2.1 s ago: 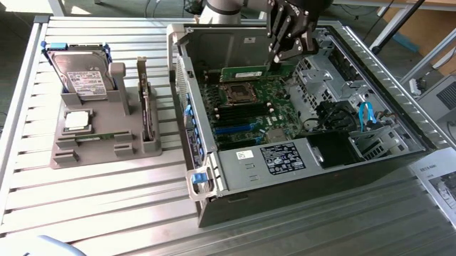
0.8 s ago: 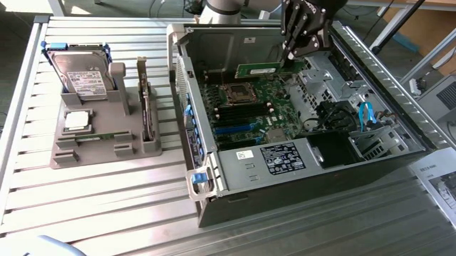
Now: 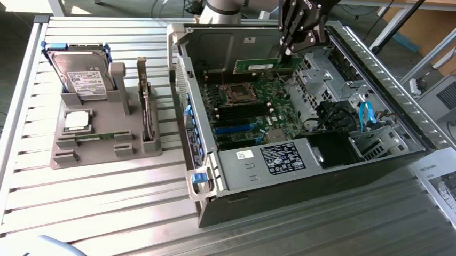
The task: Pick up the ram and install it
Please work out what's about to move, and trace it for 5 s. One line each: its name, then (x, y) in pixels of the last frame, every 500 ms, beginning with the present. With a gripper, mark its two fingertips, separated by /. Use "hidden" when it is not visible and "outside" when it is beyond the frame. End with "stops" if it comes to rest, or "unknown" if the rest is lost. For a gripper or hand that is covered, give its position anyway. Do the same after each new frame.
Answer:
black robot gripper: (284, 62)/(283, 59) (284, 62)/(282, 59) (283, 61)/(282, 59) (282, 61)/(281, 58) (281, 63)/(279, 60) (280, 66)/(278, 63) (279, 68)/(278, 65) (279, 68)/(277, 65) (277, 66)/(276, 64) (275, 64)/(274, 62) (274, 63)/(273, 60)

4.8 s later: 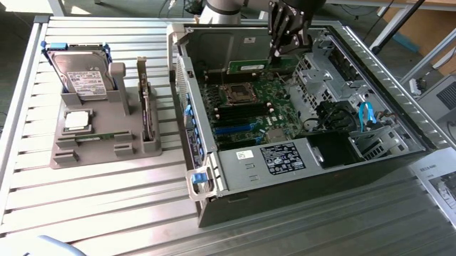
green RAM stick: (254, 65) (254, 65) (254, 64) (253, 64) (253, 63) (253, 64) (252, 66) (251, 69) (250, 72) (249, 75) (248, 79)
black robot gripper: (274, 63)/(273, 60) (274, 63)/(272, 60) (273, 62)/(272, 59) (273, 62)/(271, 59) (272, 61)/(271, 58) (272, 62)/(270, 59) (271, 64)/(269, 61) (269, 67)/(268, 64) (268, 70)/(267, 67) (267, 74)/(265, 71) (265, 77)/(264, 74)

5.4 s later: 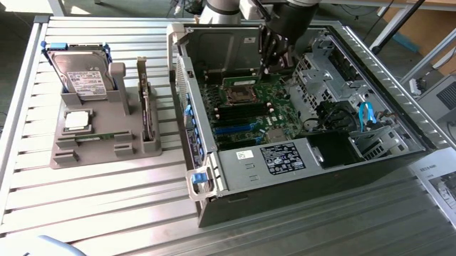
green RAM stick: (247, 81) (247, 83) (246, 85) (245, 87) (245, 90) (244, 91) (243, 93) (242, 95) stops
black robot gripper: (264, 80)/(263, 77) (263, 82)/(262, 79) (262, 84)/(261, 81) (261, 86)/(260, 83) (260, 88)/(259, 85) (260, 90)/(258, 87) (259, 92)/(257, 90) (258, 95)/(256, 92) stops

